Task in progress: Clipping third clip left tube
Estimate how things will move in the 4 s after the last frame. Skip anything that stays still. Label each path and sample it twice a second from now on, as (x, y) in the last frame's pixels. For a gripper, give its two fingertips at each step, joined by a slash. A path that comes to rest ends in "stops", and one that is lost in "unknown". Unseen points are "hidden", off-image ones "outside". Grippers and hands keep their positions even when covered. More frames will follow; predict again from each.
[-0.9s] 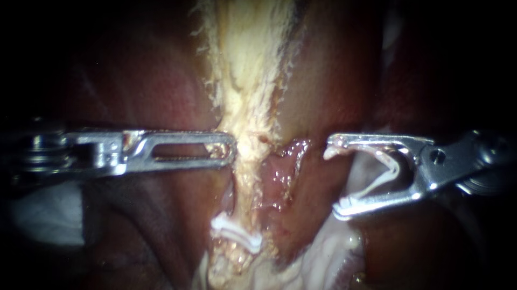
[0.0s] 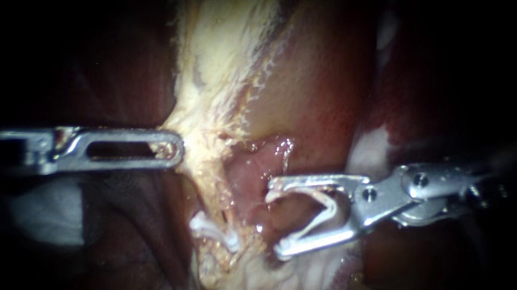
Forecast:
white surgical clip: (305, 216) (259, 220) (233, 228) (219, 238) (206, 248) (205, 226) (206, 201) (201, 200) (201, 205)
left gripper: (183, 150)/(177, 148) (181, 152)/(175, 150) (181, 154)/(175, 153) (183, 158)/(177, 156) (185, 161)/(179, 160) (188, 162)/(181, 161) stops
right gripper: (268, 193)/(276, 254) (228, 200)/(234, 255) (203, 210)/(210, 261) (189, 222)/(199, 271) (174, 234)/(187, 282) (171, 213)/(181, 259) (172, 188)/(176, 231) (166, 198)/(167, 214) (166, 205)/(167, 220)

